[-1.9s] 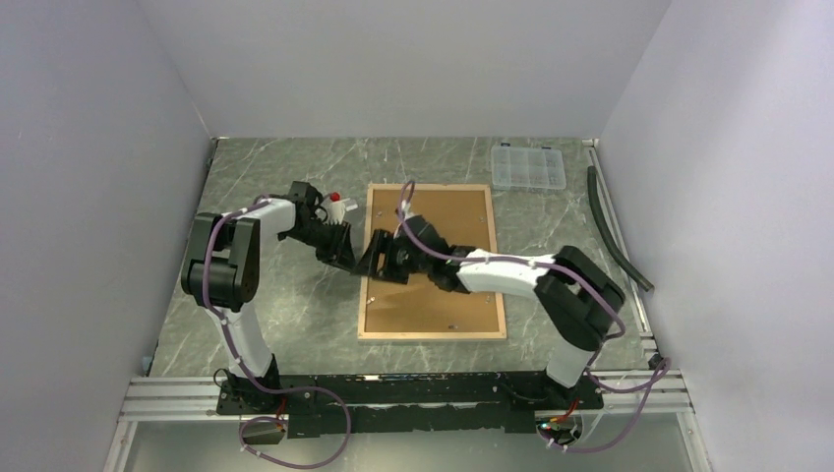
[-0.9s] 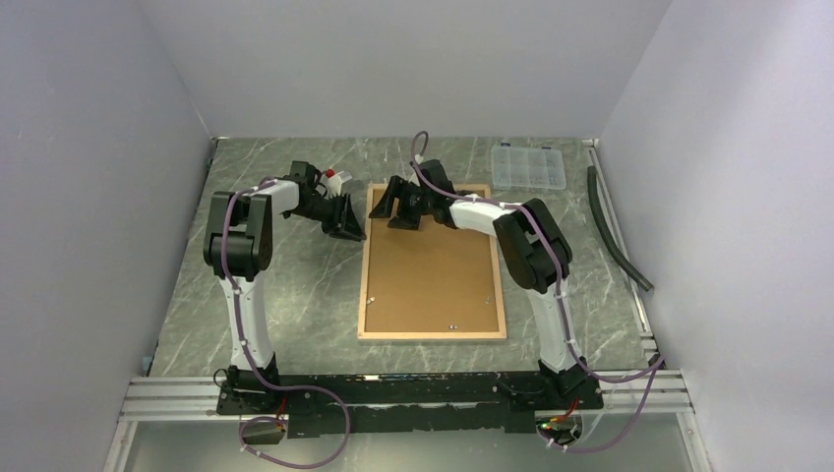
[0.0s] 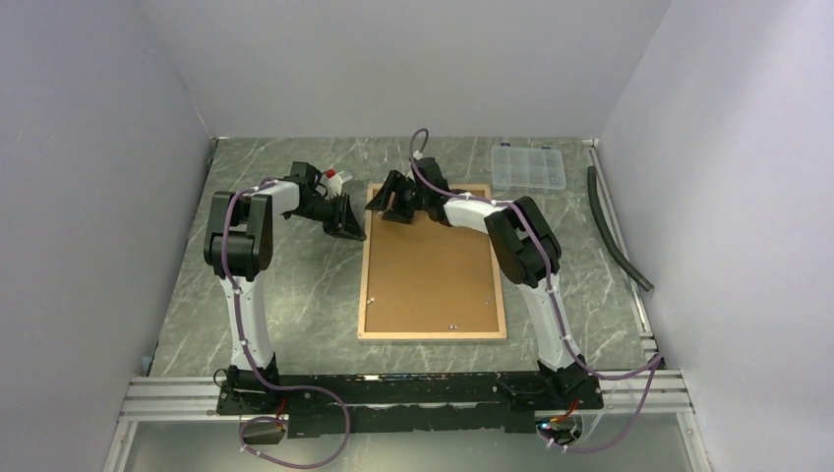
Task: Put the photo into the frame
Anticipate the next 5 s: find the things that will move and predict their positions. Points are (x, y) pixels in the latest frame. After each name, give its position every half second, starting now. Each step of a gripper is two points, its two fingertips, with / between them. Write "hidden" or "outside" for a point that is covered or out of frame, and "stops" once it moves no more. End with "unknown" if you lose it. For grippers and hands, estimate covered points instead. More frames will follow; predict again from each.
wooden picture frame: (431, 261) (431, 261) (431, 261) (431, 261) (431, 261) (431, 261) (422, 258) (403, 260) stops
robot's left gripper: (364, 238)/(366, 237) (364, 238)/(366, 238) (364, 238)/(366, 238) (364, 238)/(366, 238) (354, 251)/(356, 251) (351, 274)/(354, 276) (352, 279)/(354, 282) (350, 309)/(351, 312) (325, 250)/(330, 256) (298, 217)/(309, 217) (310, 231)/(314, 231)
robot's right gripper: (368, 207)/(383, 216) (367, 205)/(380, 214) (364, 204)/(377, 213) (368, 202)/(381, 210) (438, 176)/(464, 191) (486, 215)/(512, 235) (462, 204)/(484, 223) (398, 185)/(424, 196) (444, 187)/(474, 202) (456, 288)/(483, 307) (454, 281)/(478, 302)

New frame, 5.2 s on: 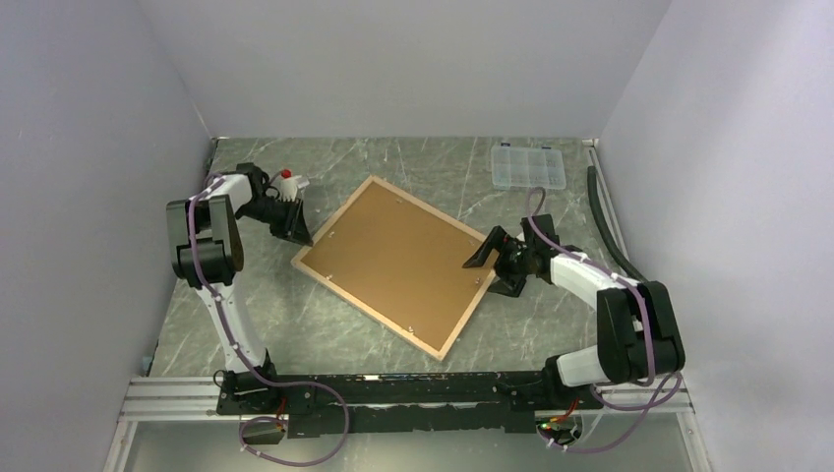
robot's left gripper: (310, 244)/(313, 245) (311, 293)/(315, 294) (309, 277)/(314, 277) (317, 278)/(320, 277) (318, 277)/(319, 277) (318, 277)/(319, 277) (318, 277)/(319, 277) (318, 277)/(319, 277) (317, 277)/(318, 277) (304, 280)/(307, 280) (312, 297)/(314, 298)
robot's right gripper: (464, 265)/(487, 287) (469, 230)/(493, 251) (443, 216)/(473, 230) (349, 265)/(376, 268) (319, 271)/(341, 274) (313, 272)/(335, 276) (308, 274)/(329, 278) (305, 275)/(326, 279) (306, 274)/(327, 277) (401, 196)/(427, 208) (482, 230)/(508, 249)

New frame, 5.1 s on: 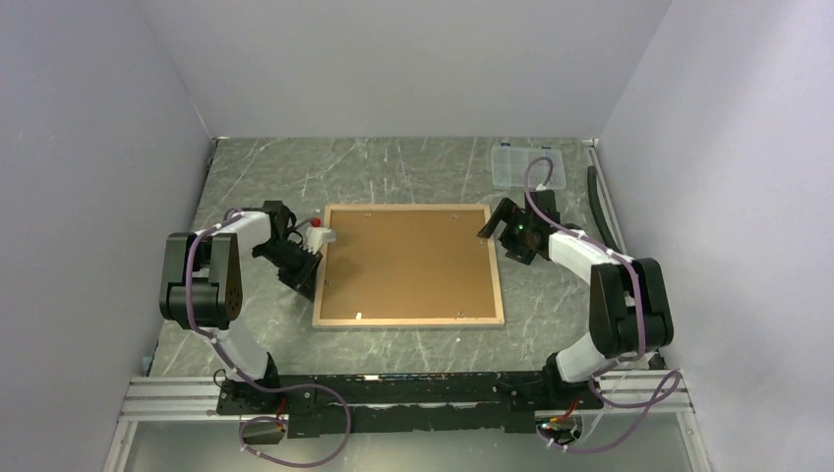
wooden picture frame: (408, 265) (401, 262) (383, 261) (380, 261) (382, 263) (392, 271) (398, 270) (404, 269) stops
robot's left gripper: (312, 298)/(314, 299) (315, 313)/(316, 314) (320, 325)/(322, 327) (282, 234)/(288, 237) (275, 235)/(282, 235) (304, 271)/(309, 272) (325, 285)/(329, 285) stops
robot's right gripper: (480, 234)/(507, 253) (451, 208)/(477, 224) (420, 190)/(446, 204) (436, 205)/(466, 217) (428, 297)/(456, 309) (444, 260)/(469, 279) (453, 221)/(478, 239) (385, 268)/(413, 271) (337, 292)/(362, 291) (325, 297)/(350, 296) (321, 294)/(345, 293)

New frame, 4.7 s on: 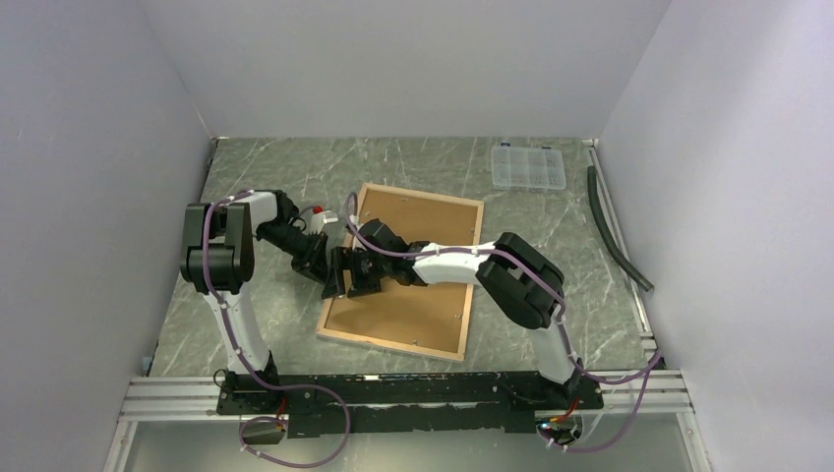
robot's left gripper: (331, 284)/(332, 284) (331, 284)/(332, 284) (331, 284)/(332, 284) (331, 284)/(332, 284) (331, 284)/(332, 284) (327, 282)/(328, 282) (319, 291)/(321, 292) (324, 303)/(326, 304) (350, 331)/(351, 332) (334, 265)/(336, 267) (307, 222)/(314, 221)
robot's right gripper: (323, 296)/(347, 295) (320, 294)/(343, 293) (317, 292)/(340, 292) (317, 292)/(340, 292) (315, 292)/(337, 291) (328, 272)/(354, 272) (455, 218)/(483, 232) (454, 233)/(479, 250) (438, 212)/(463, 228) (444, 202)/(472, 216) (404, 229)/(434, 236)

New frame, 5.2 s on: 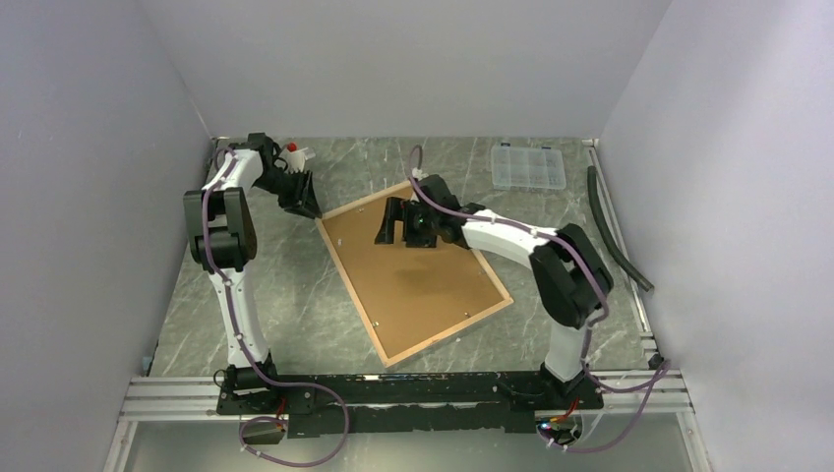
robot's right gripper: (377, 241)/(406, 244) (353, 234)/(381, 237) (333, 232)/(359, 234) (331, 234)/(357, 236) (323, 236)/(349, 238) (315, 238)/(339, 240) (312, 241)/(335, 243) (313, 242)/(336, 244) stops

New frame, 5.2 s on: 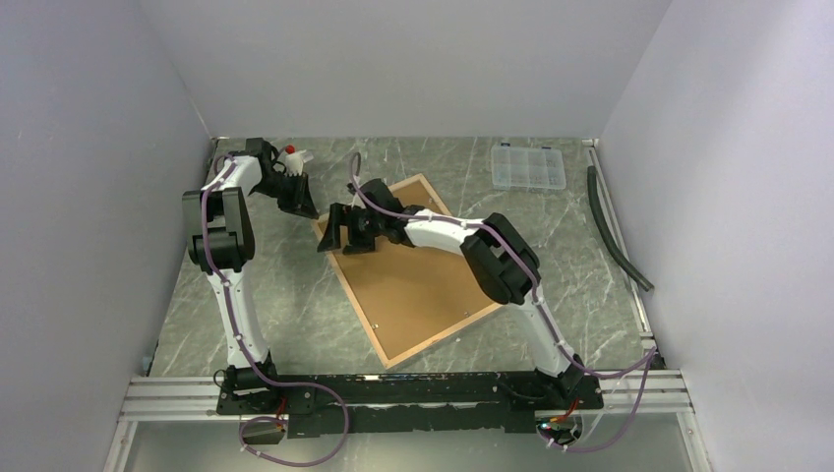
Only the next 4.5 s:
robot's right gripper: (319, 249)/(343, 251) (326, 244)/(350, 247) (313, 244)/(337, 246) (311, 243)/(335, 246) (311, 243)/(332, 244) (313, 242)/(334, 242) (312, 245)/(331, 245) (308, 246)/(329, 244) (357, 218)/(384, 219) (424, 301)/(453, 309)

